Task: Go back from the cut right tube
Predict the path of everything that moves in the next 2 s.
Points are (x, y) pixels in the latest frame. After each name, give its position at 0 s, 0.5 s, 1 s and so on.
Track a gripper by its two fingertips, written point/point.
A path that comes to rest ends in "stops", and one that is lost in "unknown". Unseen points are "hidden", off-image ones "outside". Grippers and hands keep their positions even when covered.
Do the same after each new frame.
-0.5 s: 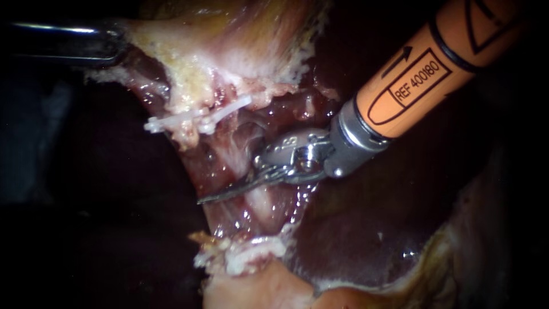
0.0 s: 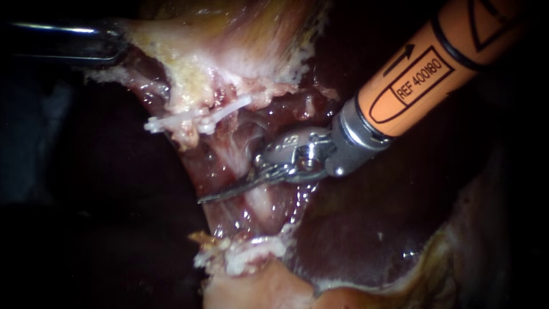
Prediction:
gallbladder with white clips: (221, 58) (221, 58) (228, 60) (236, 62) (243, 64)
left gripper: (139, 30)/(133, 52) (139, 30)/(133, 52) (150, 36)/(144, 57) (161, 42)/(155, 63) (172, 48)/(166, 69)
right gripper: (198, 200)/(201, 203) (194, 184)/(205, 221) (240, 175)/(248, 217) (285, 166)/(290, 213) (331, 157)/(333, 209)

